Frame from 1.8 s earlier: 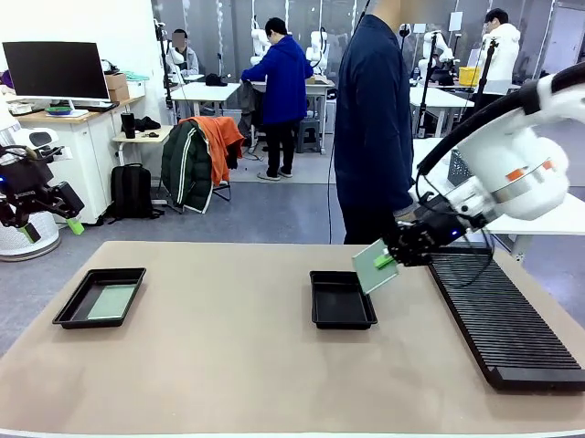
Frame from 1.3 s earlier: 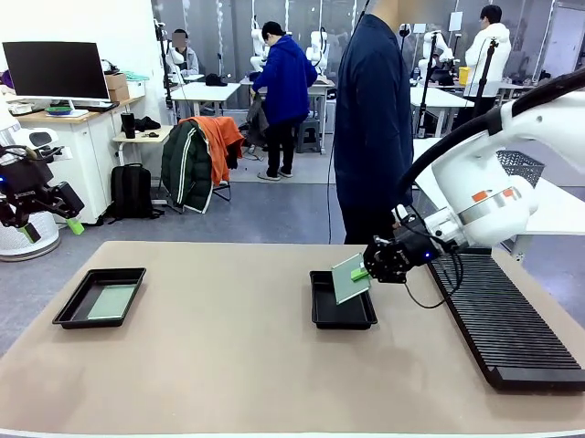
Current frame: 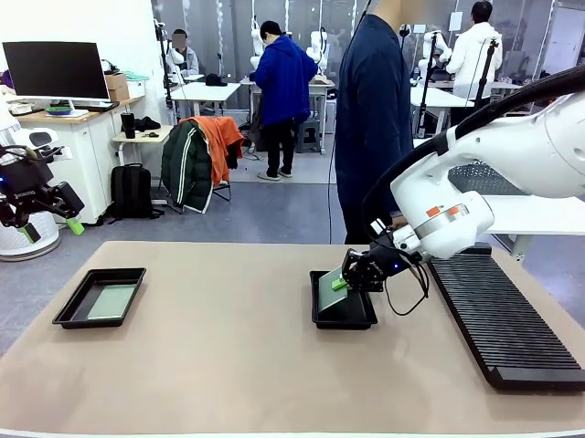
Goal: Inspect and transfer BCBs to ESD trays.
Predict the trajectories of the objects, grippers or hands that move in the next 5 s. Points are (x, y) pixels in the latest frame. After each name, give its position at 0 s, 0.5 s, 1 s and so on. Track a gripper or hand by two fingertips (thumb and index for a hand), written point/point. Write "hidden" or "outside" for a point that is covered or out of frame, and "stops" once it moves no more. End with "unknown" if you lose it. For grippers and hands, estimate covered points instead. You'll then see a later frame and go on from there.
green circuit board: (334, 288) (334, 292) (334, 296) (335, 297) (337, 298) (338, 301) stops
robot's right gripper: (335, 289)/(335, 288) (336, 291)/(336, 291) (336, 293)/(336, 292) (339, 297)/(335, 294) (346, 299)/(335, 291) (358, 295)/(334, 281) (378, 281)/(345, 272) (394, 274)/(355, 267) stops

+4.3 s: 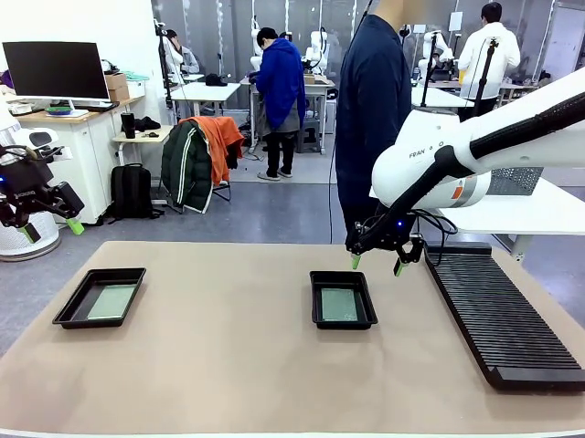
human hand: (408, 224)/(400, 228) (407, 224)/(399, 228) (406, 224)/(399, 228) (406, 224)/(399, 228) (398, 227)/(391, 231) (394, 225)/(386, 229) (391, 220)/(384, 224) (389, 215)/(382, 218) (389, 211)/(382, 215) stops
robot's left gripper: (77, 236)/(38, 243) (77, 236)/(38, 243) (77, 236)/(38, 243) (80, 236)/(41, 242) (158, 239)/(121, 242) (279, 289)/(238, 289) (337, 304)/(295, 301) (349, 312)/(309, 308) (343, 308)/(305, 304) (336, 302)/(299, 299) (333, 301)/(298, 299)
robot's right gripper: (395, 274)/(356, 267) (395, 274)/(356, 267) (395, 274)/(356, 267) (395, 274)/(356, 267) (424, 261)/(387, 248) (477, 263)/(442, 245) (490, 263)/(456, 244) stops

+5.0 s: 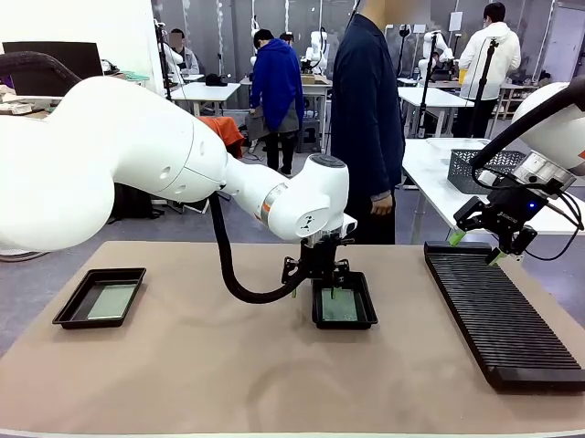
green circuit board: (339, 305) (339, 305) (339, 305) (339, 305) (339, 305) (338, 305) (338, 303) (334, 296) (320, 286) (306, 276) (286, 268)
black plastic tray: (342, 299) (342, 299) (342, 299) (342, 299) (342, 299) (342, 299) (342, 298) (337, 292) (322, 281) (307, 271) (284, 264)
human hand: (389, 210)/(382, 214) (391, 214)/(384, 218) (393, 222)/(386, 225) (397, 225)/(389, 228) (401, 226)/(393, 229) (401, 226)/(394, 230) (401, 226)/(394, 230) (400, 226)/(393, 230) (398, 226)/(391, 230) stops
robot's left gripper: (333, 301)/(298, 299) (329, 303)/(302, 301) (326, 301)/(307, 300) (320, 302)/(310, 301) (316, 303)/(314, 302) (316, 303)/(315, 303) (316, 303)/(315, 303) (315, 293)/(314, 293) (311, 289)/(310, 289) (305, 280)/(304, 281) (264, 262)/(263, 262)

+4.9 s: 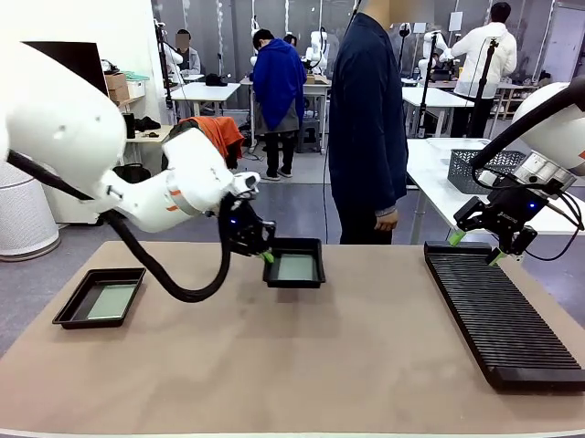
green circuit board: (295, 267) (248, 272) (205, 278) (187, 291) (186, 296) stops
black plastic tray: (294, 263) (245, 267) (200, 273) (180, 286) (179, 291) stops
human hand: (395, 226)/(388, 230) (396, 227)/(389, 230) (398, 228)/(391, 231) (399, 228)/(391, 232) (403, 228)/(395, 232) (404, 227)/(397, 231) (402, 222)/(394, 226) (399, 216)/(392, 220) stops
robot's left gripper: (274, 264)/(273, 265) (219, 262)/(219, 263) (178, 272)/(177, 273) (160, 286)/(159, 286) (157, 293)/(157, 293) (158, 297)/(157, 297) (161, 296)/(155, 298) (167, 288)/(145, 294) (171, 272)/(136, 274) (158, 247)/(118, 247) (155, 235)/(115, 234)

